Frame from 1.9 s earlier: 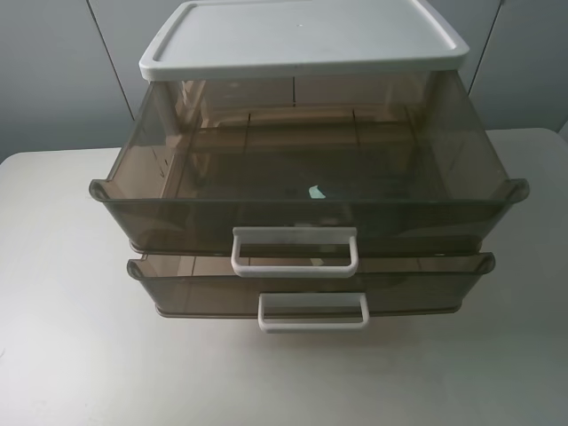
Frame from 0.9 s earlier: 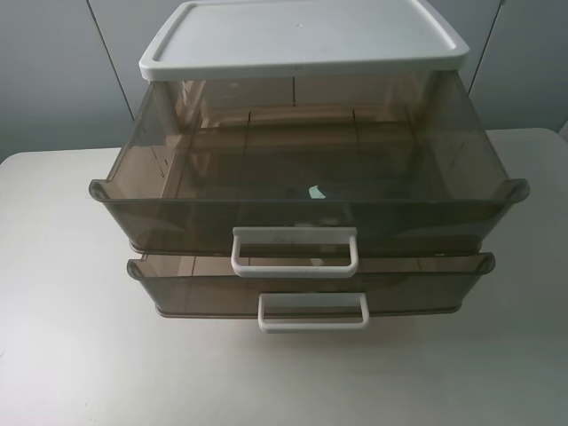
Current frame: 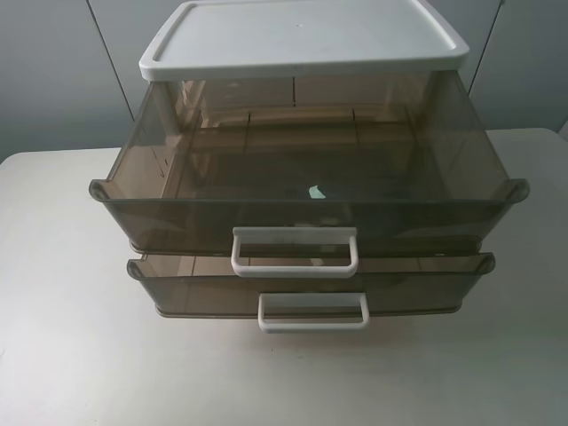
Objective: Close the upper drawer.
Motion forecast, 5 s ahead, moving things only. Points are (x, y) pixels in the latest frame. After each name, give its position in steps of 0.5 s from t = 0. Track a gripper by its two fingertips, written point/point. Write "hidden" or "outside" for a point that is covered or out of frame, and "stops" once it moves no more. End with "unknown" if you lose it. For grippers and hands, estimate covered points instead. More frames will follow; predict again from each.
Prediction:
translucent brown drawer with white handle: (305, 167) (305, 167) (305, 167) (305, 167) (305, 167) (305, 167) (305, 167) (305, 164) (303, 152) (301, 140) (300, 138)
black robot gripper: outside outside outside (454, 28)/(390, 120) (328, 154)/(268, 291) (277, 255)/(240, 407) (289, 288)/(269, 424) (297, 263)/(283, 417) (298, 238)/(285, 386) (298, 213)/(288, 355) (300, 218)/(284, 366)

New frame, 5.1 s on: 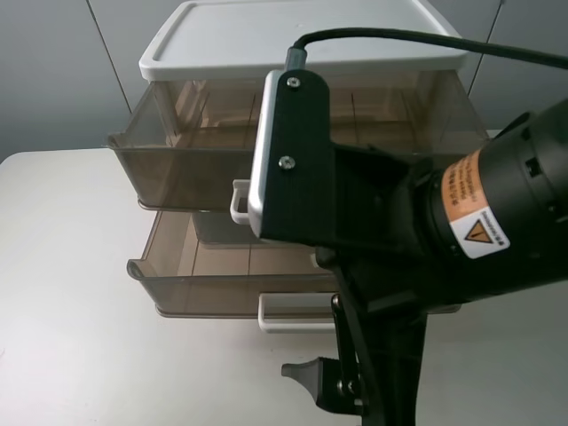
translucent brown drawer with white handle: (300, 138) (300, 138) (301, 137) (303, 130) (305, 122) (305, 116) (305, 114) (305, 114) (305, 114) (302, 107) (302, 103)
black robot gripper: (300, 220)/(283, 370) (301, 218)/(285, 364) (300, 214)/(286, 355) (307, 192)/(291, 323) (312, 167)/(296, 288) (302, 149)/(284, 258) (292, 149)/(272, 254) (286, 168)/(269, 275) (279, 164)/(262, 268) (271, 149)/(252, 248) (269, 133)/(247, 225)

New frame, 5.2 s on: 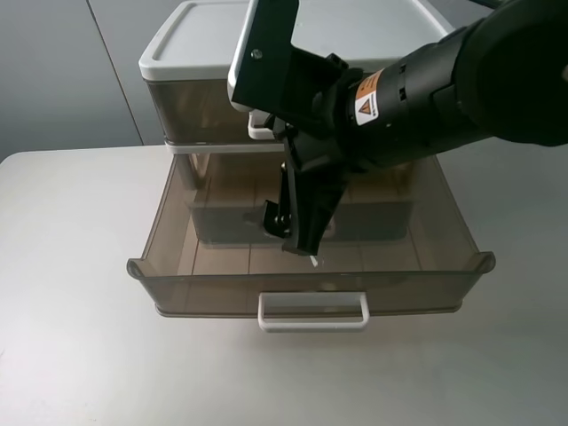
black robot gripper: (268, 128)/(246, 217) (315, 85)/(283, 183) (517, 146)/(474, 267) outside outside outside outside outside outside outside outside

